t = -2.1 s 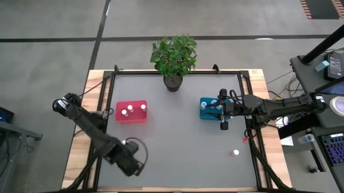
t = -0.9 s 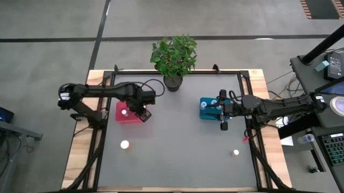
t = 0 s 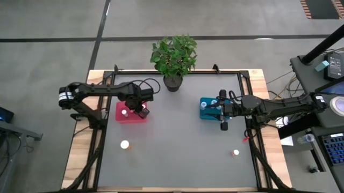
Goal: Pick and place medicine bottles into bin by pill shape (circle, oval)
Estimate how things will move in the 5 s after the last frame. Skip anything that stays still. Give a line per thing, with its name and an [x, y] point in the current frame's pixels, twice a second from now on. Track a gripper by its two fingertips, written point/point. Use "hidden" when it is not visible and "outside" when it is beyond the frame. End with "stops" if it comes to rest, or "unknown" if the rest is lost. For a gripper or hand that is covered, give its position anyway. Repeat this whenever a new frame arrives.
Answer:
robot's left gripper: [134, 108]/[136, 110] [136, 105]/[138, 107] [135, 105]/[138, 107] [136, 105]/[138, 107] [135, 105]/[139, 108] [133, 104]/[137, 108] [140, 97]/[144, 101] [153, 108]/[152, 116] [148, 107]/[148, 115] [144, 106]/[145, 114] [145, 106]/[145, 114]
robot's right gripper: [205, 113]/[204, 108] [205, 113]/[204, 108] [205, 114]/[204, 108] [205, 114]/[204, 108] [205, 114]/[204, 108] [205, 114]/[204, 108] [205, 113]/[204, 108] [200, 121]/[199, 116] [197, 138]/[198, 134] [208, 160]/[211, 156] [231, 162]/[235, 160]

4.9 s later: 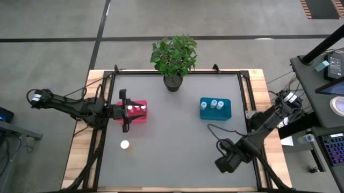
pink bottle with white cap: hidden hidden hidden hidden hidden [202, 144] [188, 129] [170, 131] [153, 134] [153, 133] [156, 132]
robot's left gripper: [145, 106]/[145, 114] [145, 106]/[146, 114] [145, 106]/[146, 114] [146, 107]/[147, 115] [149, 108]/[149, 116] [153, 111]/[153, 118] [156, 116]/[157, 123] [157, 129]/[157, 135] [157, 131]/[157, 137] [158, 131]/[157, 136] [158, 132]/[158, 134]
robot's right gripper: [227, 165]/[231, 162] [236, 156]/[243, 153] [234, 156]/[241, 153] [236, 156]/[239, 154] [226, 156]/[229, 155] [202, 147]/[204, 145] [188, 132]/[189, 128] [172, 133]/[172, 128] [160, 134]/[159, 130] [160, 133]/[159, 129] [159, 134]/[158, 127]

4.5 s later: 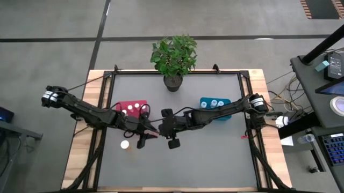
pink bottle with white cap: [153, 133] [156, 132] [160, 131] [162, 132] [167, 134] [167, 134] [167, 134] [168, 133] [171, 131] stops
robot's left gripper: [158, 131]/[157, 136] [158, 132]/[158, 134] [161, 132]/[161, 135] [164, 132]/[163, 136] [169, 134]/[168, 137] [169, 133]/[169, 136] [169, 132]/[169, 137] [165, 129]/[164, 138] [168, 126]/[167, 135] [175, 127]/[174, 135] [175, 128]/[174, 133]
robot's right gripper: [160, 133]/[159, 129] [159, 134]/[158, 127] [165, 136]/[163, 128] [168, 137]/[168, 129] [165, 136]/[165, 128] [163, 137]/[163, 129] [163, 135]/[163, 131] [166, 135]/[166, 131] [171, 132]/[171, 128] stops

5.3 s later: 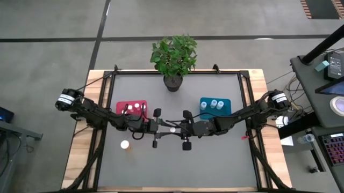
pink bottle with white cap: [173, 130] [162, 123] [152, 117] [145, 113] [140, 111] [139, 111] [139, 111] [140, 111] [142, 111] [145, 114] [150, 119]
robot's left gripper: [175, 128]/[174, 132] [174, 127]/[174, 131] [158, 117]/[159, 120] [144, 108]/[146, 111] [140, 107]/[142, 110] [139, 108]/[141, 110] [140, 108]/[142, 111] [140, 108]/[142, 111] [140, 106]/[142, 109] [145, 110]/[146, 114] [152, 116]/[152, 120]
robot's right gripper: [171, 132]/[171, 128] [171, 134]/[171, 126] [174, 133]/[174, 125] [174, 133]/[174, 124] [174, 133]/[175, 124] [174, 132]/[174, 124] [174, 132]/[174, 124] [174, 132]/[174, 124] [174, 132]/[174, 124] [167, 128]/[168, 120] [155, 127]/[157, 119]

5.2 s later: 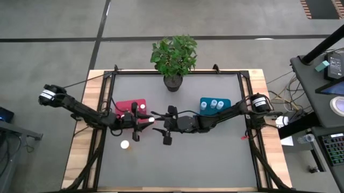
pink bottle with white cap: [152, 121] [152, 121] [153, 122] [157, 124] [162, 127] [164, 128] [164, 128] [164, 128] [163, 128] [161, 128] [143, 120]
robot's left gripper: [153, 117]/[154, 121] [153, 118]/[153, 122] [153, 117]/[153, 122] [155, 120]/[156, 128] [159, 123]/[160, 130] [163, 124]/[164, 131] [162, 125]/[163, 129] [162, 124]/[162, 130] [162, 126]/[162, 129] [160, 125]/[161, 128] [141, 117]/[142, 120]
robot's right gripper: [153, 127]/[154, 119] [153, 124]/[154, 120] [154, 124]/[155, 120] [162, 127]/[162, 123] [166, 130]/[167, 127] [166, 130]/[167, 127] [166, 130]/[166, 127] [166, 130]/[166, 127] [166, 130]/[166, 127] [165, 132]/[166, 125] [168, 130]/[169, 121]

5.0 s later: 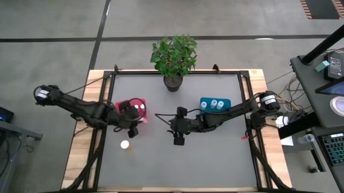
robot's left gripper: [142, 118]/[143, 121] [134, 110]/[135, 113] [138, 110]/[140, 112] [139, 111]/[141, 114] [139, 111]/[141, 114] [138, 111]/[140, 115] [138, 110]/[141, 115] [140, 111]/[143, 116] [147, 123]/[150, 126] [131, 153]/[136, 157] [122, 142]/[127, 145]
robot's right gripper: [168, 130]/[169, 121] [168, 129]/[169, 121] [168, 129]/[169, 121] [168, 129]/[169, 121] [168, 129]/[169, 121] [168, 129]/[170, 121] [169, 129]/[170, 121] [169, 130]/[170, 122] [177, 128]/[177, 119] [186, 122]/[187, 114] [185, 123]/[186, 114]

